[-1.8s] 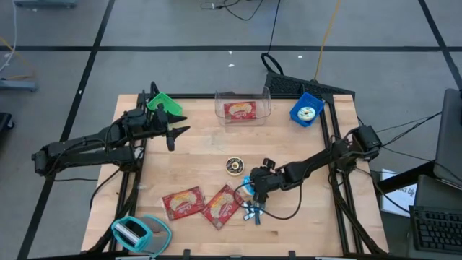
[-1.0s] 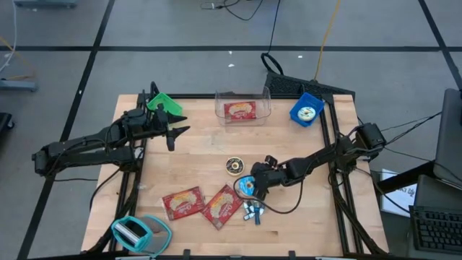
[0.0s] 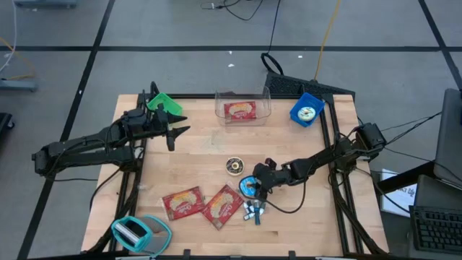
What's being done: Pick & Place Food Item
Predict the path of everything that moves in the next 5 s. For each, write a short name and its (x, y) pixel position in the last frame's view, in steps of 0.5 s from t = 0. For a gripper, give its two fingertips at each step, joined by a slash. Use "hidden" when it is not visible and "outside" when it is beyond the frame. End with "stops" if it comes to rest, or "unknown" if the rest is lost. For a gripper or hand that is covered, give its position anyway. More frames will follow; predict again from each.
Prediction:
blue frosted donut: (249, 186) (249, 186) (249, 186) (248, 185) (246, 185) (245, 183) (251, 168) (261, 146) (278, 124) (297, 110) (302, 112)
robot's right gripper: (250, 185)/(253, 178) (251, 184)/(253, 177) (251, 183)/(253, 178) (251, 182)/(252, 179) (248, 181)/(248, 180) (247, 179)/(248, 178) (252, 173)/(252, 172) (260, 149)/(261, 148) (279, 119)/(281, 119) (307, 108)/(308, 108) (308, 110)/(309, 110)

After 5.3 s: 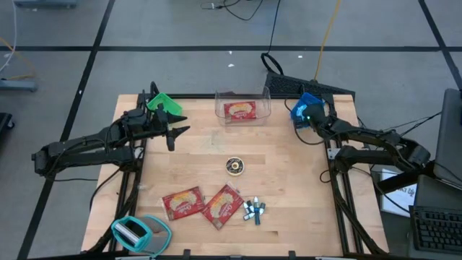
robot's right gripper: (309, 114)/(311, 114) (308, 113)/(310, 113) (305, 112)/(312, 111) (303, 110)/(311, 109) (305, 106)/(312, 106) (279, 111)/(284, 109) (258, 136)/(261, 130) (245, 156)/(246, 149) (232, 163)/(236, 154) (235, 163)/(239, 154) (238, 172)/(241, 164)

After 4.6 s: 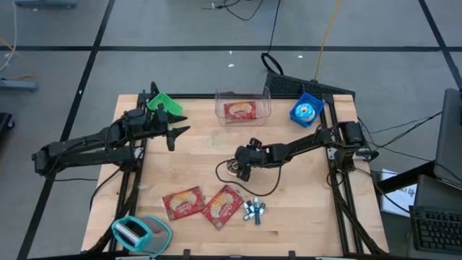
chocolate sprinkle donut: (235, 166) (236, 170) (236, 175) (237, 178) (237, 179) (237, 181) (237, 181) (237, 180) (238, 177) (244, 160) (268, 119)
robot's right gripper: (237, 163)/(241, 154) (238, 174)/(241, 166) (238, 179)/(240, 171) (238, 182)/(239, 173) (239, 185)/(239, 176) (238, 184)/(237, 174) (238, 186)/(237, 176) (238, 184)/(237, 178) (238, 182)/(237, 179) (241, 169)/(241, 168) (267, 125)/(268, 124)

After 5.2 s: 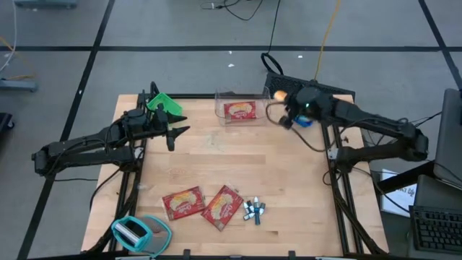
chocolate sprinkle donut: (282, 96) (306, 91) hidden hidden hidden (305, 92) (295, 100) (296, 103) (300, 104) stops
robot's right gripper: (282, 102)/(283, 101) (303, 96)/(304, 95) (310, 98)/(311, 98) (310, 100)/(310, 100) (309, 104)/(310, 103) (305, 94)/(306, 94) (292, 100)/(292, 100) (282, 113)/(282, 113) (302, 107)/(303, 107) stops

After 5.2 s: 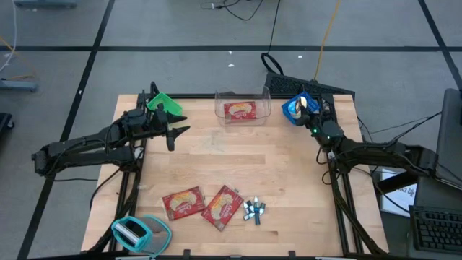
chocolate sprinkle donut: (303, 104) (302, 106) (302, 107) (291, 115) (281, 123) (279, 129) (280, 134) stops
robot's right gripper: (301, 106)/(302, 106) (301, 108)/(302, 108) (299, 108)/(305, 108) (299, 107)/(305, 106) (292, 108)/(299, 105) (276, 123)/(282, 116) (280, 139)/(285, 132) (279, 139)/(283, 134) (282, 138)/(286, 136) (282, 137)/(287, 135) (284, 135)/(292, 132)

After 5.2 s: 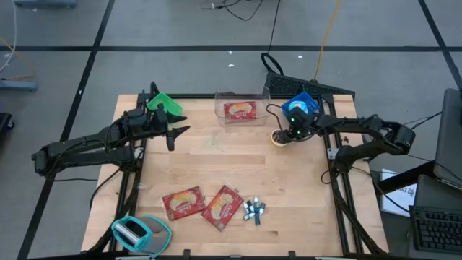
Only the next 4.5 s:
chocolate sprinkle donut: (280, 138) (275, 132) (270, 126) (278, 110) (306, 95) (310, 98) (309, 96) (308, 98) (305, 100) (302, 100)
robot's right gripper: (283, 138)/(290, 136) (277, 138)/(282, 137) (272, 136)/(273, 136) (281, 104)/(282, 104) (311, 97)/(312, 97) (313, 100)/(314, 100) (313, 98)/(314, 97) (314, 98)/(315, 97) (308, 101)/(310, 100) (304, 100)/(310, 97)

